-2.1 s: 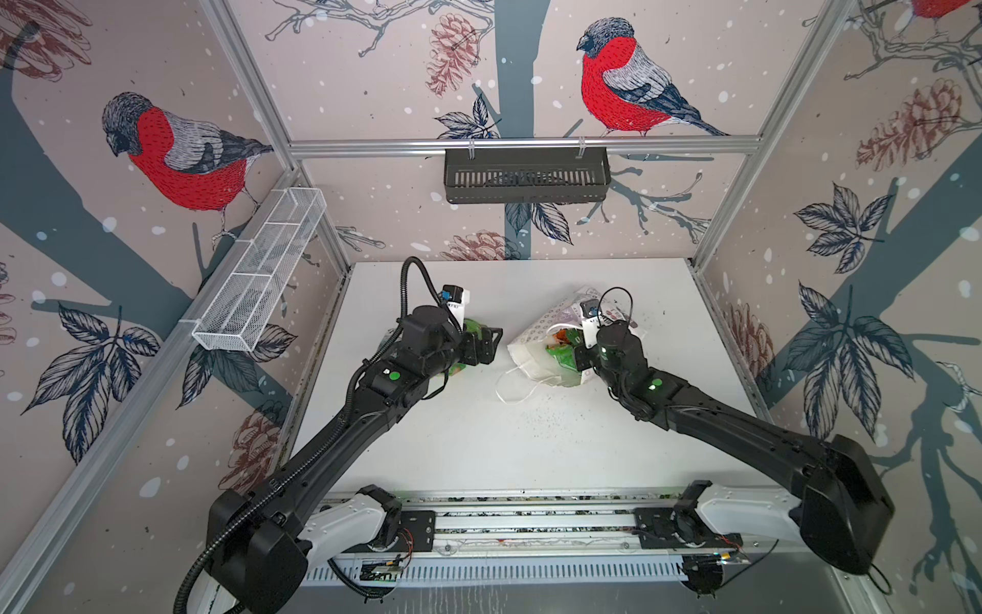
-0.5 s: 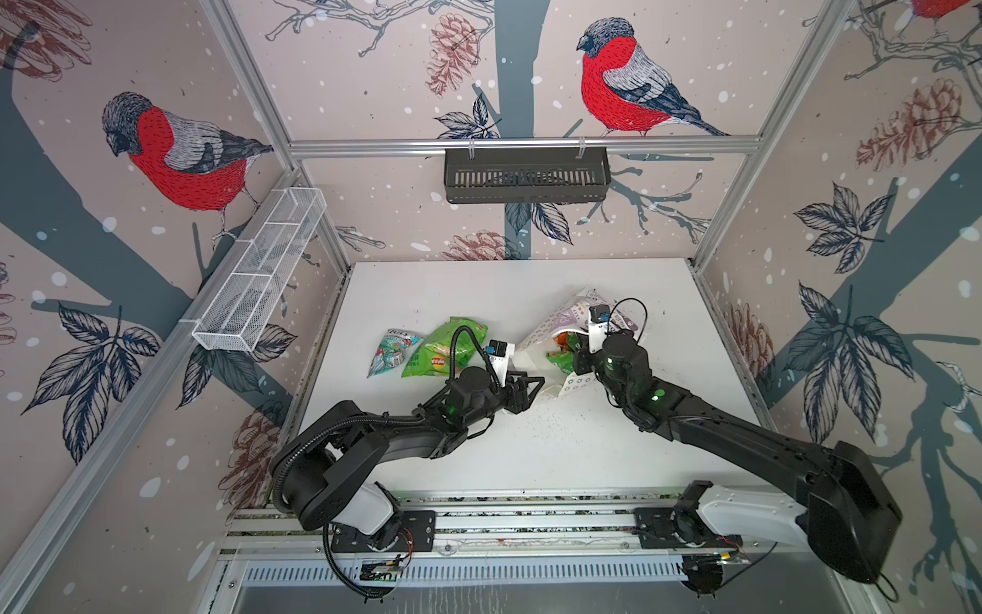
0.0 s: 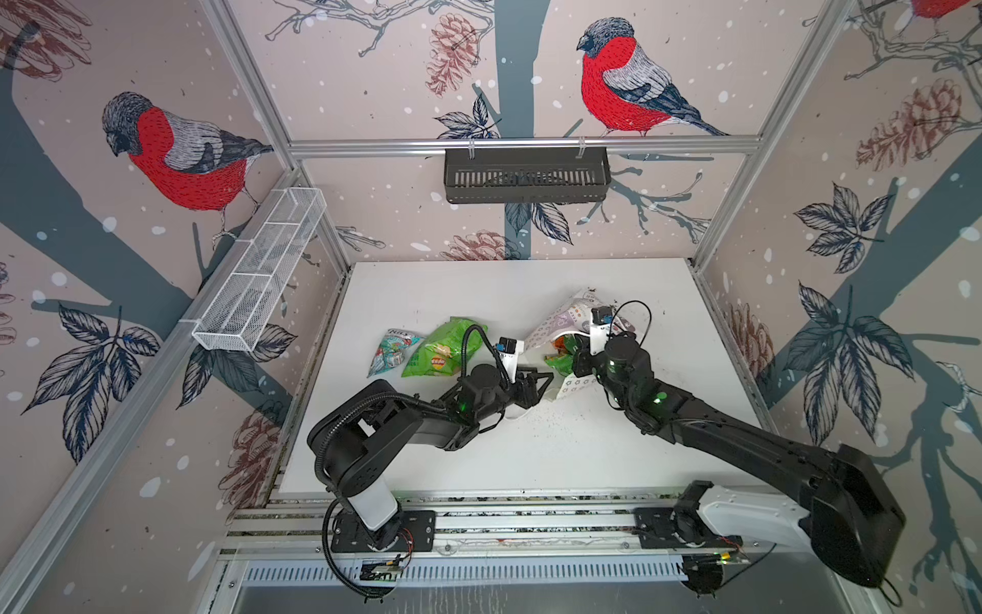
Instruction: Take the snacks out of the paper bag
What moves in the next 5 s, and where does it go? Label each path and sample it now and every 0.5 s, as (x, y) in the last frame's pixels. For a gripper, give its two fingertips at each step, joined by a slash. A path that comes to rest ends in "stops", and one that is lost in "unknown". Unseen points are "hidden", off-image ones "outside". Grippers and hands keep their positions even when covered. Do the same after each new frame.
small green and orange snack packet: (563, 361) (563, 361) (563, 361) (563, 360) (565, 360) (565, 362) (555, 365) (549, 366) stops
robot's left gripper: (538, 370)/(553, 376) (542, 363)/(560, 368) (543, 363)/(563, 368) (548, 364)/(570, 368) (563, 365)/(566, 365) (558, 360)/(560, 360) (549, 363)/(551, 363) (542, 361)/(544, 361) (534, 356)/(535, 356) (528, 346)/(530, 346) (517, 364)/(539, 370)

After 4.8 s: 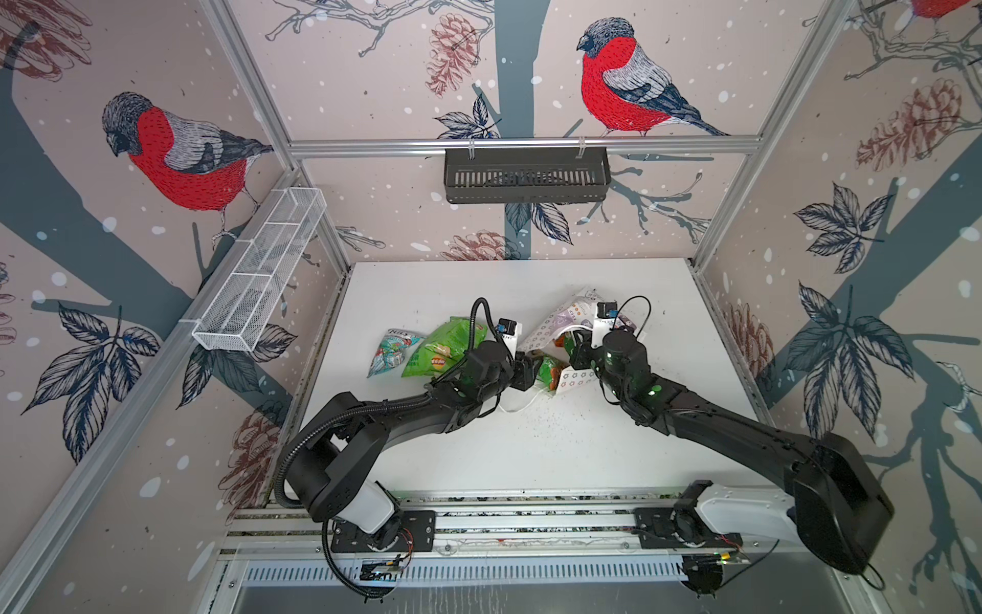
small green and orange snack packet: (543, 370) (543, 368) (548, 366) (554, 364) (556, 363) (551, 365) (545, 366) (519, 358) (477, 345) (446, 335) (433, 327)
robot's left gripper: (525, 354)/(542, 359) (525, 365)/(548, 371) (520, 363)/(551, 369) (537, 363)/(559, 365) (545, 359)/(547, 360) (546, 365)/(547, 366) (536, 367)/(537, 368) (517, 360)/(518, 361) (482, 348)/(483, 348) (435, 337)/(436, 337) (427, 323)/(428, 323)

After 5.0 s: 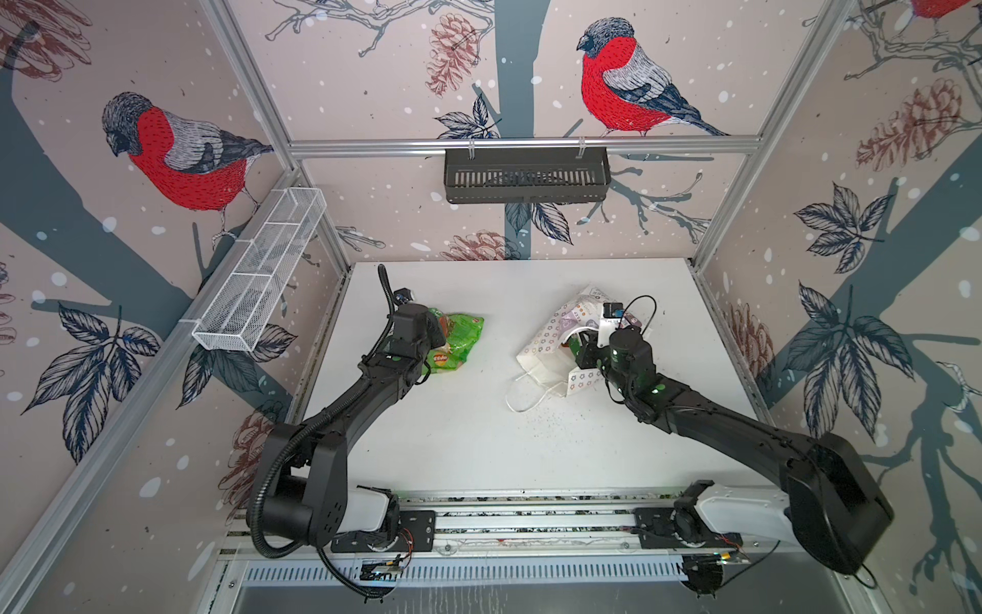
small green and orange snack packet: (433, 327) (432, 314) (423, 309) (414, 304) stops
robot's left gripper: (427, 323)/(428, 323) (431, 309)/(433, 308) (425, 316)/(445, 310) (438, 323)/(474, 321) (474, 343)/(507, 349) (507, 364)/(537, 379) (531, 368)/(556, 384) (544, 363)/(566, 377) (549, 351)/(574, 364) (550, 341)/(578, 353) (551, 350)/(578, 364)

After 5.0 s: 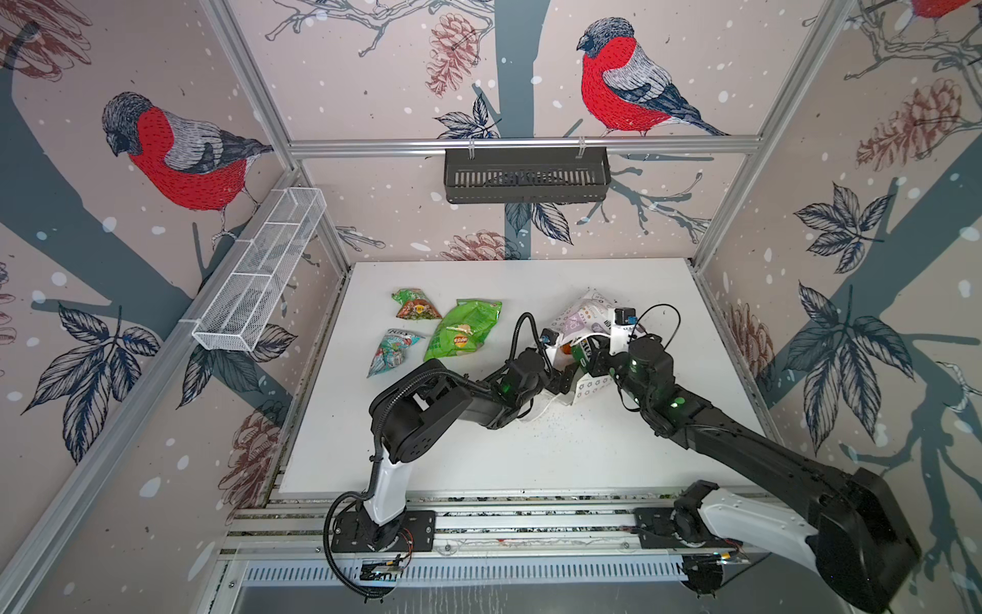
robot's left gripper: (551, 350)/(578, 364) (557, 361)/(582, 380) (571, 358)/(592, 377) (573, 355)/(592, 373) (580, 343)/(604, 363) (590, 350)/(591, 351) (577, 357)/(579, 359) (566, 366)/(569, 368) (561, 365)/(564, 367) stops

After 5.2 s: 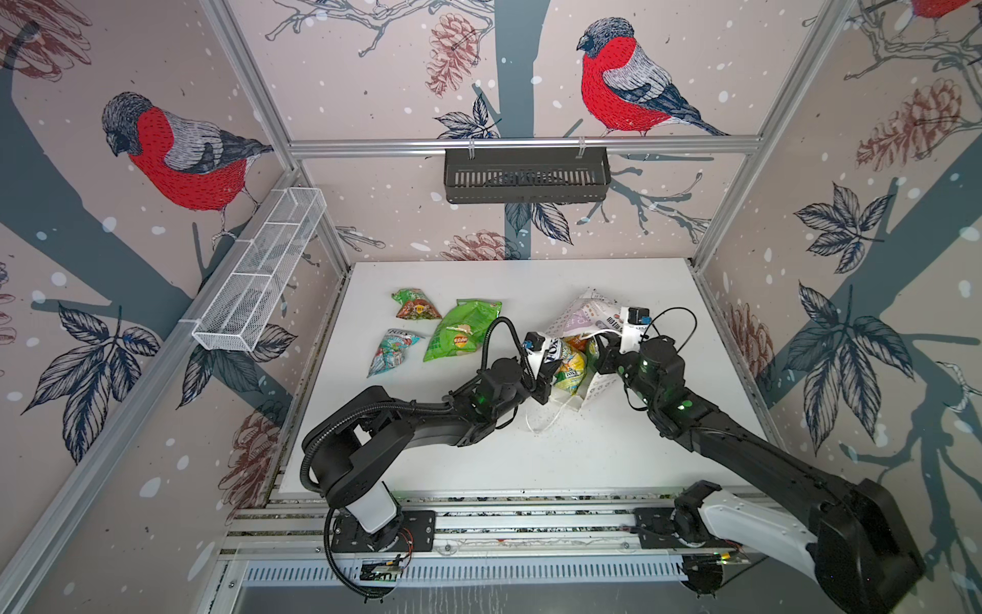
patterned paper bag: (583, 345) (583, 345) (583, 347) (583, 347) (583, 347) (583, 347) (584, 347) (589, 349) (603, 351) (592, 332) (573, 333)
yellow snack packet: (566, 367) (545, 367) (506, 350) (442, 354) (420, 364) stops
robot's left gripper: (556, 359)/(559, 361) (534, 359)/(537, 361) (495, 344)/(498, 345) (421, 353)/(424, 352) (405, 375)/(409, 373) (410, 369)/(423, 364) (413, 356)/(449, 348) (441, 354)/(475, 356) (479, 362)/(510, 372) (468, 356)/(501, 365) (464, 357)/(497, 365)
robot's right gripper: (596, 332)/(597, 332) (599, 334)/(600, 334) (600, 334)/(601, 334) (600, 336)/(601, 336) (599, 336)/(600, 336) (598, 337)/(599, 337) (598, 334)/(599, 334) (602, 342)/(604, 342) (594, 352)/(595, 352) (558, 324)/(559, 324) (563, 343)/(585, 330)

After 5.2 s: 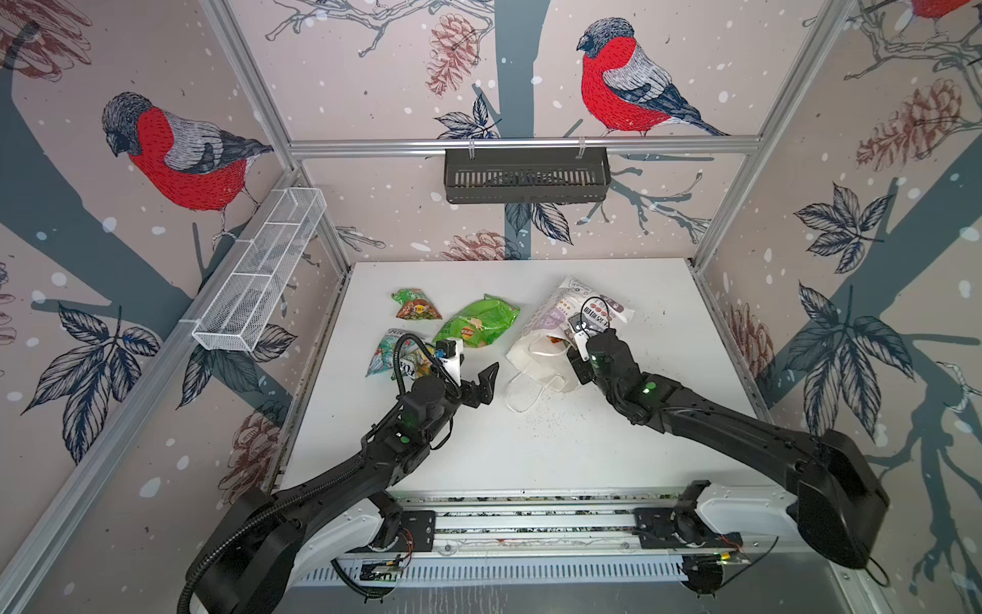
patterned paper bag: (566, 333) (575, 332) (578, 332) (578, 332) (578, 332) (578, 332) (580, 332) (582, 332) stops
robot's left gripper: (464, 357)/(497, 365) (471, 360)/(503, 369) (475, 359)/(507, 369) (477, 361)/(509, 372) (477, 361)/(510, 372) (489, 368)/(519, 380) (532, 378)/(558, 398) (556, 372)/(578, 395) (560, 373)/(581, 396) (572, 360)/(593, 384) (567, 337)/(594, 360)
robot's right gripper: (571, 346)/(592, 335) (595, 344)/(616, 339) (600, 368)/(627, 372) (604, 362)/(630, 368) (594, 363)/(618, 367) (602, 359)/(609, 360) (601, 358)/(609, 359) (603, 356)/(610, 357) stops

